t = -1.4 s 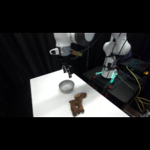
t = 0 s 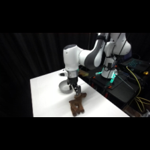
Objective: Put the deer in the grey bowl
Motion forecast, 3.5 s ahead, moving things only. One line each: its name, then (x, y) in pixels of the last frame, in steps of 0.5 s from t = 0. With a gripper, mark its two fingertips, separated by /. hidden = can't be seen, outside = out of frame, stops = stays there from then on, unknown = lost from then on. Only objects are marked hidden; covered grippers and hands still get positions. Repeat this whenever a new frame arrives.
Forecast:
brown plush deer: (78, 103) (78, 103) (77, 103) (77, 97) (71, 89) (66, 82) (64, 83) (62, 87)
robot gripper: (78, 96)/(71, 89) (79, 106)/(73, 99) (77, 107)/(73, 103) (73, 100)/(71, 98) (67, 91)/(66, 89) (61, 81)/(60, 80) (60, 82)/(59, 81) (59, 84)/(58, 80)

